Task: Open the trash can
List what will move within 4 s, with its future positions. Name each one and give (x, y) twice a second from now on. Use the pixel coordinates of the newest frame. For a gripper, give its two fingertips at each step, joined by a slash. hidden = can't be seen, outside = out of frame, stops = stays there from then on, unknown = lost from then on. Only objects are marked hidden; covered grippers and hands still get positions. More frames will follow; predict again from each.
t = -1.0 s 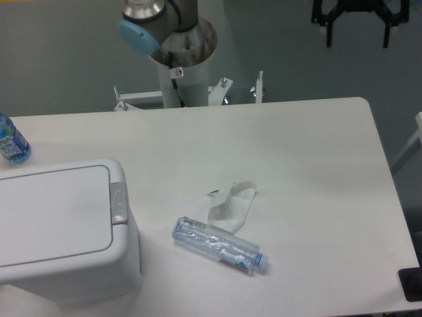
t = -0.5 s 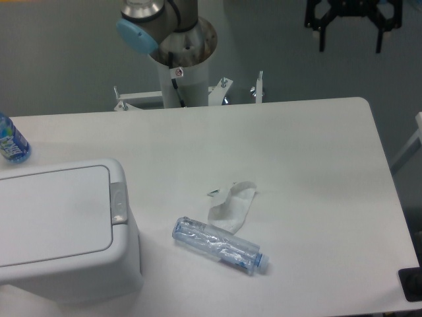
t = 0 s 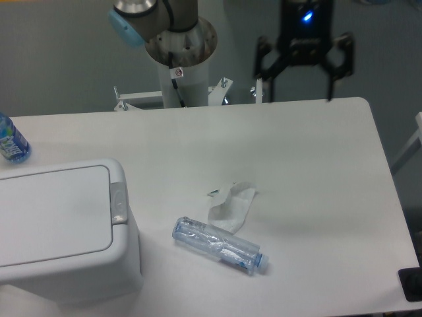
white trash can lid: (53, 216) (53, 216) (53, 216) (53, 216) (53, 216) (53, 216) (30, 201) (2, 182) hidden
gripper: (333, 99)/(279, 100) (241, 143)/(189, 142) (188, 181)/(135, 177) (171, 196)/(119, 191) (171, 201)/(119, 196) (172, 203)/(120, 198) (172, 205)/(121, 200) (174, 207)/(122, 201) (247, 180)/(190, 184)

